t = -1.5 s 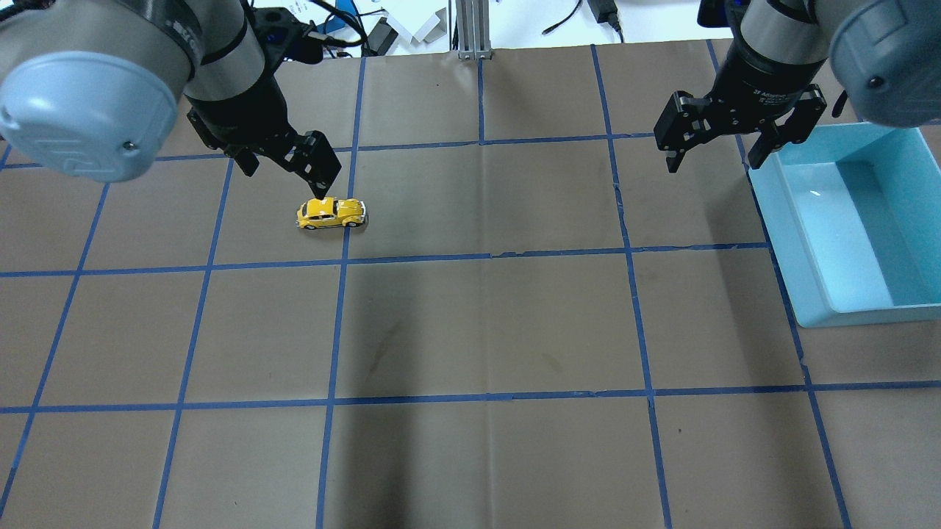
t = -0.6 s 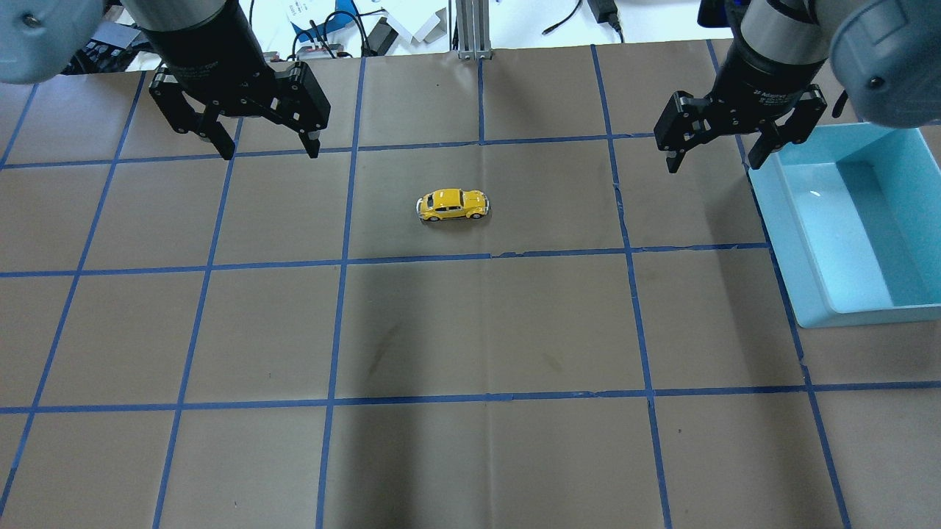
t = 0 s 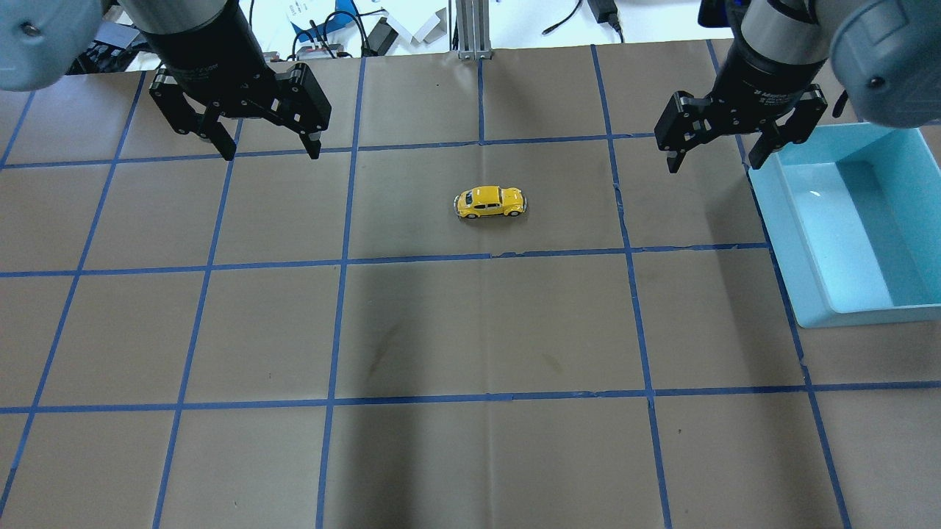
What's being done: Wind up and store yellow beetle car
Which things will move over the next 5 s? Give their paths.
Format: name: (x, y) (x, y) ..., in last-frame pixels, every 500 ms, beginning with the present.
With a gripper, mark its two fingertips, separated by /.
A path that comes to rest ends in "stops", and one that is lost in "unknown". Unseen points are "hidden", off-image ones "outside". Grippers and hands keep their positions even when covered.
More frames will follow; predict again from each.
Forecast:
yellow beetle toy car: (491, 203) (491, 203) (491, 203) (491, 203) (491, 203) (491, 203) (491, 203) (491, 203) (492, 200) (511, 183) (606, 138)
robot's left gripper: (237, 155)/(314, 153) (236, 155)/(313, 155) (233, 151)/(307, 149) (219, 158)/(295, 159) stops
robot's right gripper: (674, 167)/(750, 163) (664, 166)/(738, 163) (609, 151)/(669, 135) (537, 156)/(573, 119) (510, 188)/(520, 142) (494, 199)/(497, 154) (493, 205)/(495, 161) (487, 216)/(491, 174) (488, 218)/(493, 190) (498, 193)/(503, 170) (587, 145)/(597, 121)

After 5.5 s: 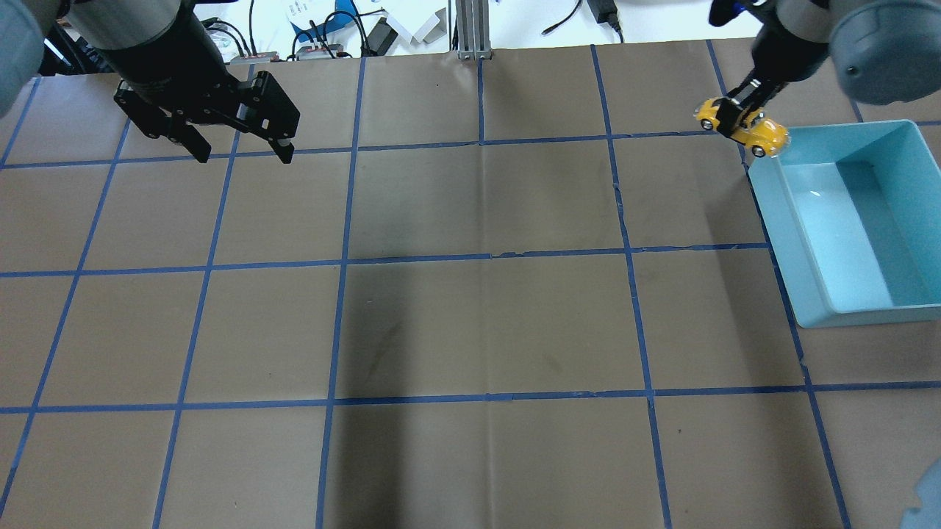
yellow beetle toy car: (741, 128) (866, 162) (894, 202) (889, 229) (872, 239) (865, 247) (857, 254) stops
robot's right gripper: (727, 130)/(751, 112) (848, 156)/(880, 148) (895, 204)/(927, 200) (874, 223)/(905, 220) (855, 232)/(885, 233) (850, 235)/(882, 237) (862, 206)/(923, 210) (846, 142)/(914, 144) (737, 111)/(814, 116) (638, 118)/(714, 122) (631, 121)/(707, 127)

